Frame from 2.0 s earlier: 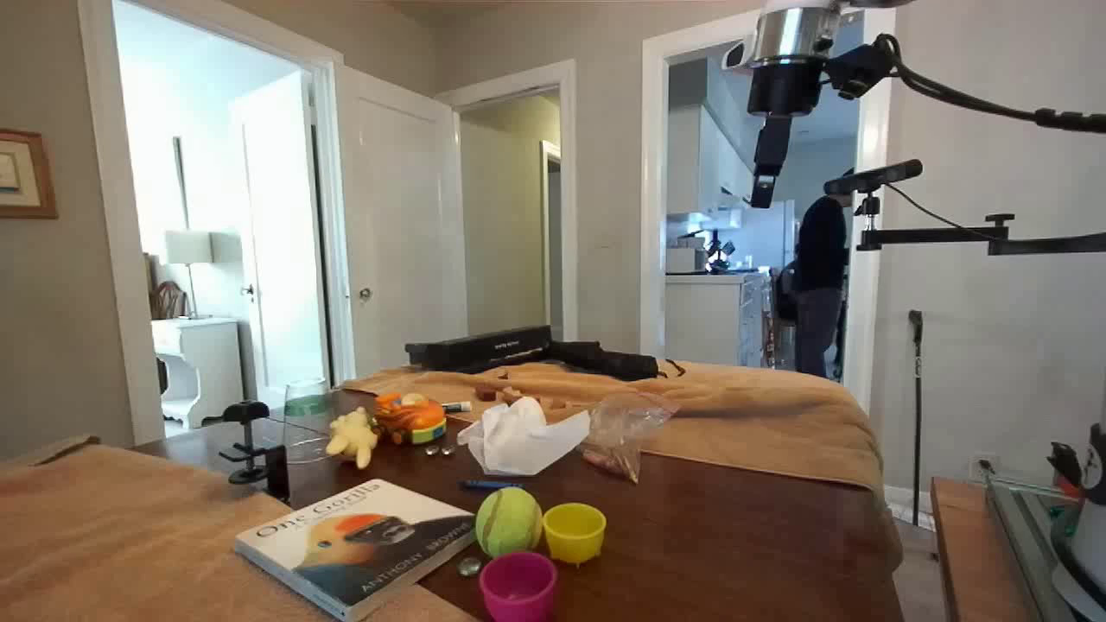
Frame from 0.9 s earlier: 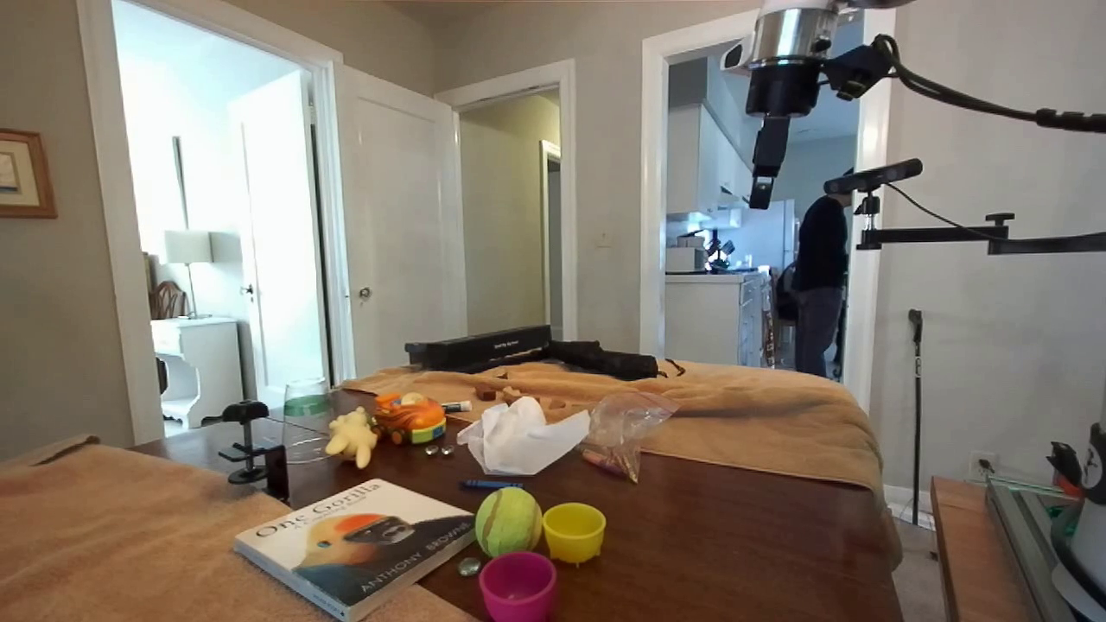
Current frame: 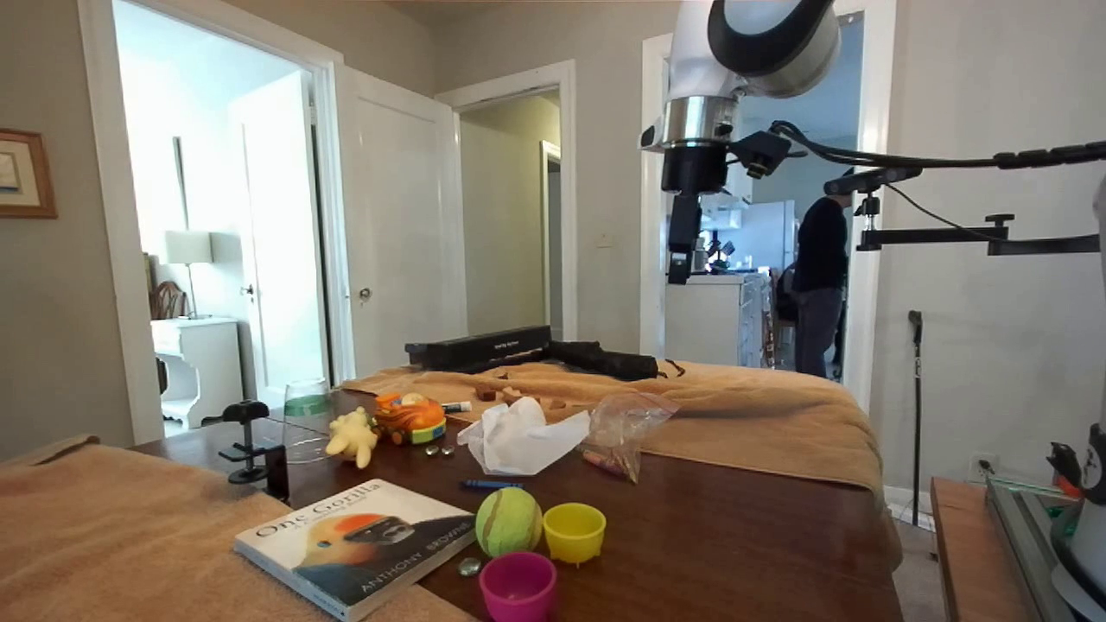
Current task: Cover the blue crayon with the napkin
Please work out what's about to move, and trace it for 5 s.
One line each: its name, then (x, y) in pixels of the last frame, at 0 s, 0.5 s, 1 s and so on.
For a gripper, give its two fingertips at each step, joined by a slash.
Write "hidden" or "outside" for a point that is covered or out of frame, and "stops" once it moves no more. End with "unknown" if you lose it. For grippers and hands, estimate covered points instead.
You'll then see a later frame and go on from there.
gripper: (682, 277)/(677, 283) (638, 303)/(627, 311) (605, 320)/(585, 326) (602, 330)/(579, 337) (584, 371)/(551, 381) (547, 401)/(519, 410) (516, 419)/(509, 421) (496, 424)/(496, 424) (482, 439)/(481, 439) (477, 440)/(469, 442) (482, 443)/(449, 454)

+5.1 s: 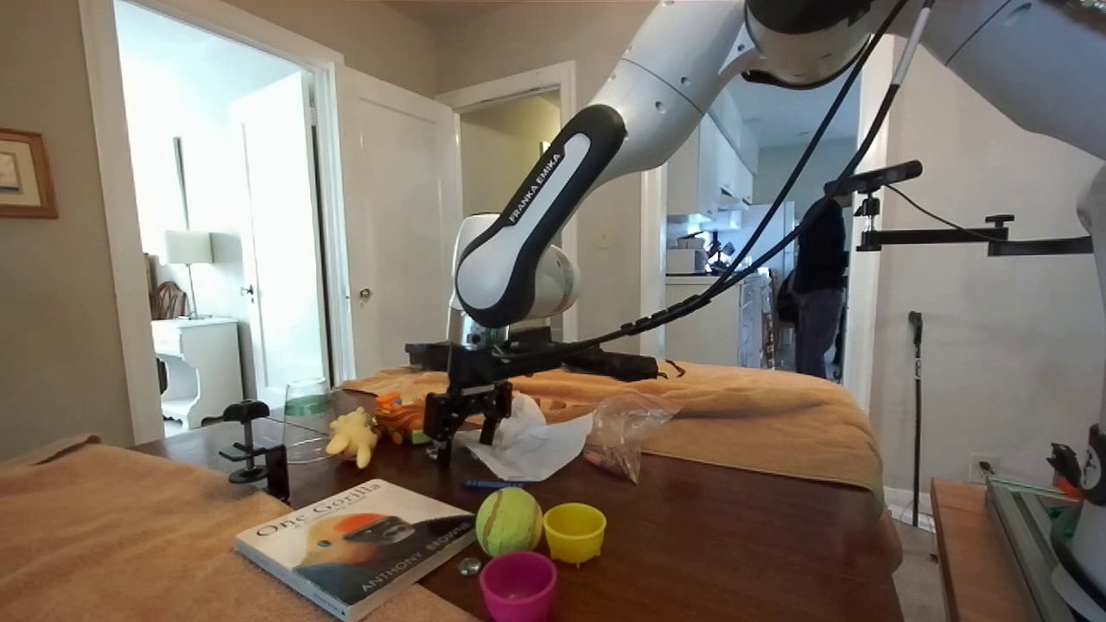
white napkin: (524, 442) (522, 444) (516, 450) (511, 453) stops
gripper: (484, 447)/(445, 461) (479, 453)/(433, 472) (466, 464)/(418, 485) (473, 444)/(428, 467) (518, 392)/(475, 412) (517, 402)/(494, 411) (505, 411)/(505, 412) (502, 425)/(502, 425) (505, 436)/(491, 439) (514, 438)/(472, 444) (505, 445)/(452, 455)

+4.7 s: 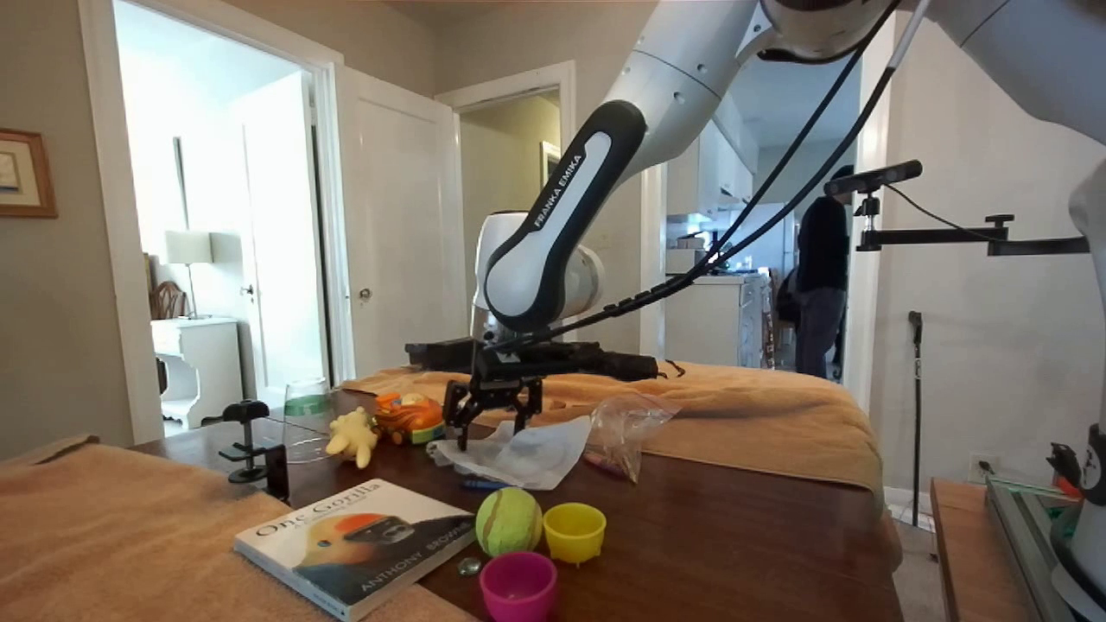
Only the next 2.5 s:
white napkin: (513, 456) (502, 462) (492, 466) stops
gripper: (515, 438)/(465, 447) (498, 447)/(445, 459) (486, 454)/(434, 469) (483, 435)/(436, 457) (504, 392)/(462, 416) (536, 361)/(494, 383)

